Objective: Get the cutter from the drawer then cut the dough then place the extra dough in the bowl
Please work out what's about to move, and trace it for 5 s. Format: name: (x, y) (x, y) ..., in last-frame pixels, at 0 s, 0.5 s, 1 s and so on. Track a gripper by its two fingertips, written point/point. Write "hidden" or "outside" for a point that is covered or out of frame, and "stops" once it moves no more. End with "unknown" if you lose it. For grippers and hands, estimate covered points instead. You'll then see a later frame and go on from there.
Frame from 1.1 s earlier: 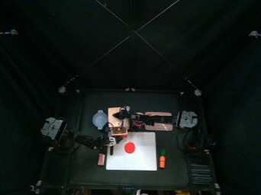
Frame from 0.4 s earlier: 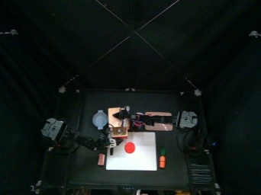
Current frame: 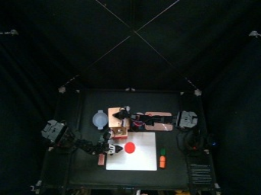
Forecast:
left gripper: (123, 148)/(123, 149) (122, 150)/(122, 151) (114, 136)/(114, 141) (111, 128)/(111, 133) (109, 127)/(110, 130) (109, 127)/(110, 130) (109, 127)/(110, 130) (109, 127)/(110, 130) (109, 127)/(110, 130) (107, 123)/(108, 128) (105, 121)/(106, 126)
right gripper: (113, 115)/(113, 116) (113, 115)/(113, 116) (114, 115)/(114, 116) (117, 128)/(117, 129) (118, 130)/(118, 131) stops

